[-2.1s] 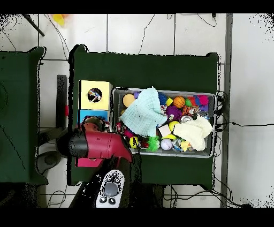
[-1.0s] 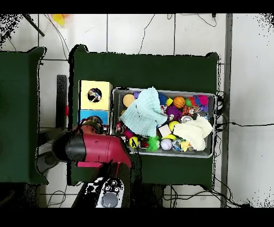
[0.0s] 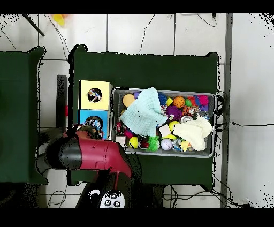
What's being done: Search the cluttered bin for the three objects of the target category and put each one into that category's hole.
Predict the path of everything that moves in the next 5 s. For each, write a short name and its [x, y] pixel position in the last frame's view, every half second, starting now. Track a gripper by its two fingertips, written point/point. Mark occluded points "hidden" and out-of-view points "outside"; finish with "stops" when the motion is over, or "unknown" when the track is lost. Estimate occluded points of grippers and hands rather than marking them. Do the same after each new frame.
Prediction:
gripper: [97, 126]/[97, 126] [97, 131]/[97, 131] [96, 132]/[96, 132] [95, 134]/[95, 134] [95, 133]/[95, 133] [94, 132]/[98, 133] [97, 129]/[106, 132] [111, 127]/[120, 130] [123, 131]/[131, 135] [123, 136]/[132, 139] [128, 139]/[136, 141]

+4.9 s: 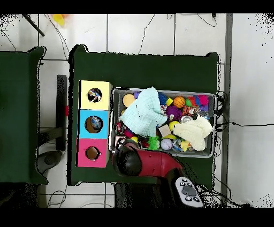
gripper: [128, 139]/[136, 141] [130, 142]/[138, 144] [128, 144]/[137, 145] [130, 143]/[138, 144] [142, 142]/[151, 144] [154, 145]/[162, 148] [155, 150]/[163, 152] [154, 156]/[162, 157] [159, 160]/[167, 161] [168, 156]/[176, 157] [162, 155]/[170, 156]

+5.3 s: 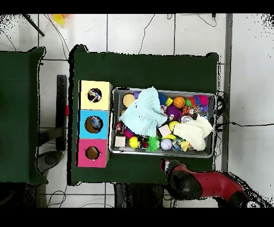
gripper: [165, 158]/[172, 158] [172, 160]/[179, 162] [172, 161]/[179, 162] [173, 159]/[180, 159] [180, 155]/[187, 156] [182, 155]/[189, 156] [181, 158]/[189, 159] [182, 152]/[190, 153] [182, 147]/[190, 148] [177, 138]/[185, 139] [171, 134]/[179, 135]

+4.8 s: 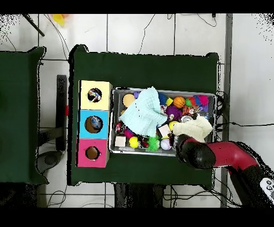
gripper: [173, 135]/[181, 136] [170, 134]/[177, 135] [172, 135]/[180, 136] [174, 136]/[181, 137] [174, 142]/[182, 142] [174, 148]/[181, 148] [170, 149]/[177, 148] [170, 148]/[178, 148] [170, 148]/[178, 148] [172, 147]/[173, 147] [173, 146]/[173, 146]

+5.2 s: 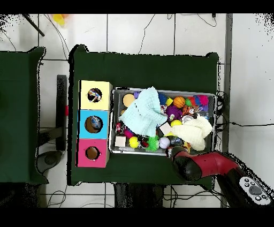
gripper: [173, 145]/[173, 145] [173, 145]/[173, 145] [171, 147]/[171, 147] [171, 150]/[171, 150] [167, 148]/[175, 149] [169, 147]/[177, 148] [176, 146]/[184, 147] [171, 144]/[179, 144] [165, 140]/[172, 140] [166, 138]/[173, 137] [172, 137]/[180, 137]

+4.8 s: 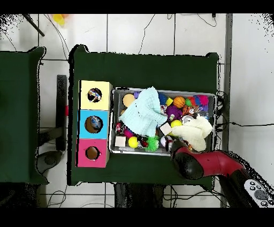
white ball: [165, 143] [164, 144] [161, 144] [158, 143] [160, 143] stops
gripper: [169, 137]/[177, 137] [178, 139]/[186, 140] [174, 141]/[182, 141] [166, 138]/[173, 138] [169, 136]/[171, 136] [170, 136]/[171, 136] [173, 137]/[173, 137] [179, 143]/[179, 143] [180, 145]/[180, 145] [175, 143]/[183, 144] [173, 143]/[181, 144]

